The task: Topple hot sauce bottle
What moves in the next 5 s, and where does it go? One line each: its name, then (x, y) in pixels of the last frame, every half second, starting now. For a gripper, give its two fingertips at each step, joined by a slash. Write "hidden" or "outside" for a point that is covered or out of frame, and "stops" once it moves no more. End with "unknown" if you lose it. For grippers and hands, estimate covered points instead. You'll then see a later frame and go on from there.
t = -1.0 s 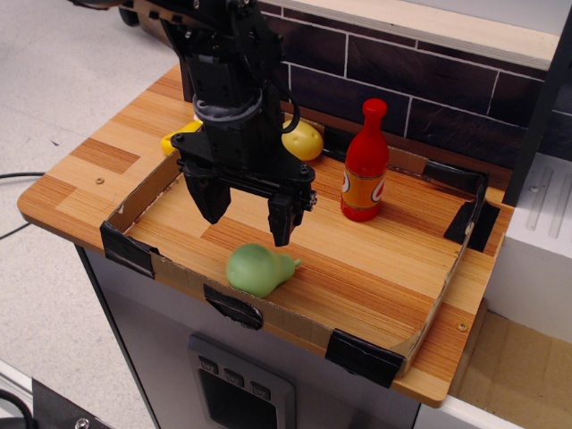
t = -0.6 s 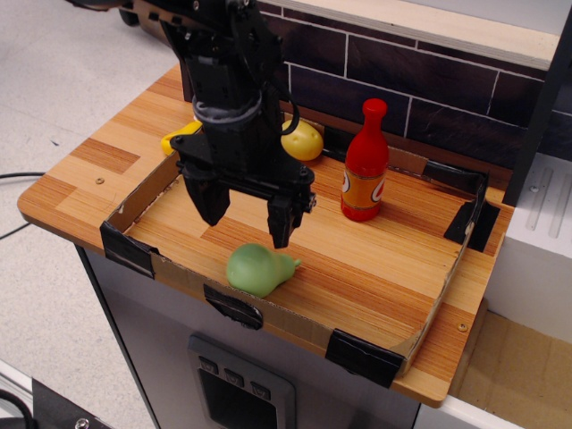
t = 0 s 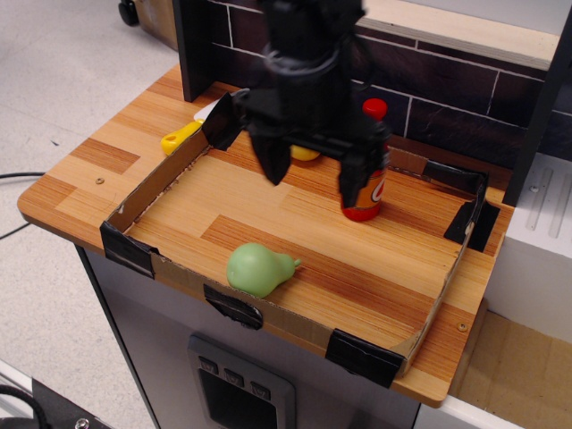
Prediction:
red hot sauce bottle: (366, 166) (366, 166) (366, 166) (375, 165) (391, 163) (407, 160) (413, 171) (405, 201) (401, 232) stops
black robot gripper: (275, 184)/(349, 206) (315, 149)/(391, 165) (338, 132)/(405, 143) (357, 131)/(413, 140) (375, 141)/(419, 149) (393, 151)/(424, 157) (400, 184)/(426, 189) (391, 252)/(423, 255) (373, 259)/(442, 261) (365, 248)/(447, 250) (369, 227)/(455, 227)

